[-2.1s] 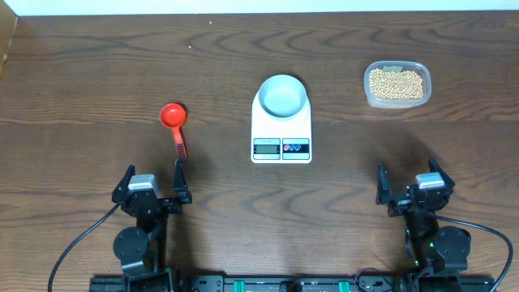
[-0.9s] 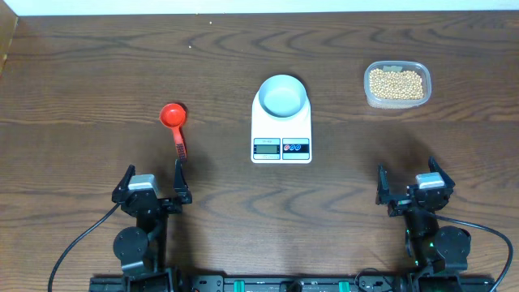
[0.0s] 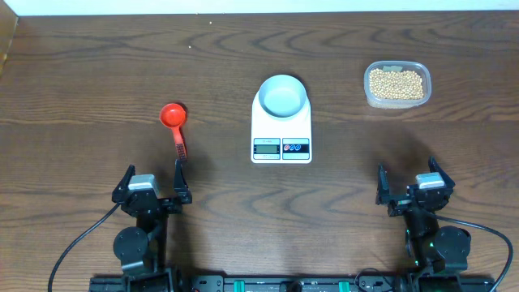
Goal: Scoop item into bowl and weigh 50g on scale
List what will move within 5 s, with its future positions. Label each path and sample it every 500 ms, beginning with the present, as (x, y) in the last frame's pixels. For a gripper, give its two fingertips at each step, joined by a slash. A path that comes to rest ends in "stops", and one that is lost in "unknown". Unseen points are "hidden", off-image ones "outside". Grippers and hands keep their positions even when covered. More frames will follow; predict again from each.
red measuring scoop: (174, 125) (174, 125) (174, 125) (174, 125) (174, 125) (174, 125) (174, 125) (175, 127) (173, 95) (204, 84) (239, 76)
robot's left gripper: (134, 165)/(178, 163) (137, 165)/(179, 163) (137, 126)/(179, 127) (134, 101)/(174, 98) (132, 102)/(172, 99) (137, 106)/(160, 100) (150, 114)/(166, 110) (161, 120)/(163, 120) (158, 89)/(159, 88) (202, 74)/(203, 73) (235, 69)/(236, 68)
robot's right gripper: (380, 166)/(427, 159) (381, 165)/(427, 158) (382, 166)/(427, 161) (386, 154)/(432, 150) (384, 108)/(431, 105) (366, 108)/(400, 106) (364, 111)/(394, 110) (363, 111)/(394, 110) (356, 97)/(385, 97) (284, 113)/(303, 102) (262, 112)/(274, 107)

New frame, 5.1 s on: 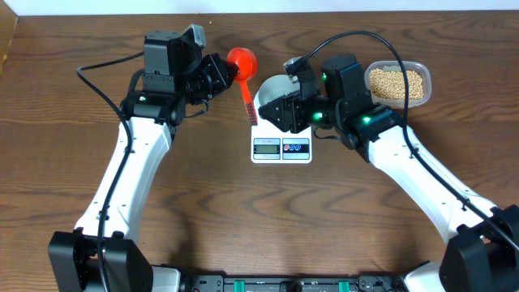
red measuring scoop: (244, 75) (248, 75) (252, 75) (254, 74) (251, 73) (246, 64) (245, 46) (246, 38) stops
robot's left gripper: (235, 68)/(236, 67) (236, 67)/(236, 66) (244, 69)/(245, 69) (244, 69)/(245, 69) (243, 69)/(244, 68) (235, 64)/(236, 63) (234, 42)/(235, 41) (240, 45)/(241, 44) stops
robot's right gripper: (260, 111)/(272, 106) (249, 115)/(259, 109) (249, 118)/(252, 117) (255, 111)/(260, 109) (254, 111)/(258, 109) (257, 108)/(260, 106) (263, 72)/(268, 69) (263, 63)/(268, 59) (266, 56)/(270, 53) (269, 54)/(273, 51) (270, 53)/(275, 50)

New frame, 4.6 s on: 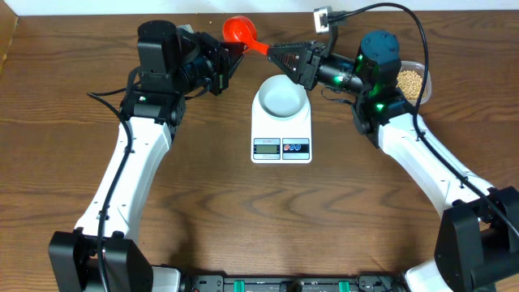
red measuring scoop: (251, 37) (248, 40) (248, 40) (249, 41) (256, 42) (302, 55) (359, 69) (380, 78) (391, 85) stops
robot's left gripper: (243, 48)/(243, 47) (240, 49)/(241, 48) (241, 50)/(241, 49) (241, 50)/(242, 49) (234, 66)/(242, 37) (194, 80)/(221, 65) (217, 95)/(243, 95) (276, 132)/(277, 133) (285, 140)/(286, 140) stops
robot's right gripper: (270, 53)/(275, 50) (270, 53)/(275, 50) (265, 56)/(269, 54) (267, 54)/(267, 54) (275, 53)/(275, 53) (314, 61)/(314, 61) (370, 75)/(370, 75) (394, 88)/(394, 88) (397, 92)/(397, 92) stops

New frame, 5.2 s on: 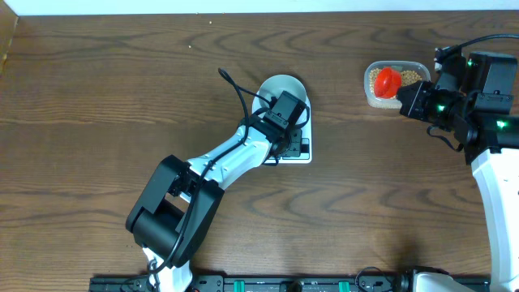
robot's left gripper: (286, 143)/(288, 144) (287, 146)/(288, 146) (287, 146)/(288, 147) (286, 147)/(287, 147) (287, 146)/(288, 146) (285, 145)/(286, 146) (285, 138)/(286, 138) (284, 140)/(286, 140) (279, 130)/(281, 130) (266, 142)/(267, 143) (251, 144)/(253, 144)

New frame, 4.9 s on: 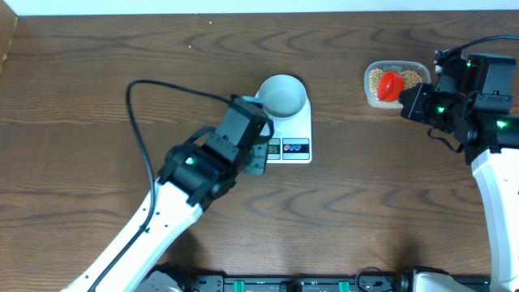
red measuring scoop: (397, 88) (397, 89) (398, 89) (398, 89) (398, 89) (398, 89) (398, 89) (410, 84) (414, 81) (412, 81) (407, 82)
robot's left gripper: (253, 141)/(254, 142) (257, 160)/(259, 161) (251, 159)/(270, 162) (244, 154)/(266, 159) (239, 153)/(271, 160) stops
robot's right gripper: (401, 95)/(401, 95) (403, 95)/(403, 95) (403, 96)/(403, 96) (403, 96)/(403, 96) (403, 96)/(403, 96) (403, 96)/(403, 96) (403, 96)/(403, 96) (411, 99)/(411, 99) (422, 69)/(422, 69) (413, 77)/(413, 77) (415, 84)/(415, 84)

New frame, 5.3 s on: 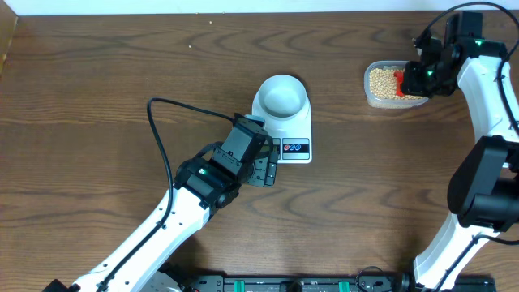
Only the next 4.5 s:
red measuring scoop: (403, 84) (403, 84) (401, 84) (399, 84) (409, 83) (411, 76) (406, 69) (382, 64) (336, 71) (307, 86)
robot's right gripper: (402, 88)/(402, 88) (413, 86)/(413, 86) (408, 90)/(408, 90) (406, 89)/(406, 89) (422, 91)/(422, 91) (426, 86)/(426, 86) (421, 80)/(421, 80) (401, 73)/(401, 73) (355, 79)/(355, 79) (323, 93)/(323, 93)

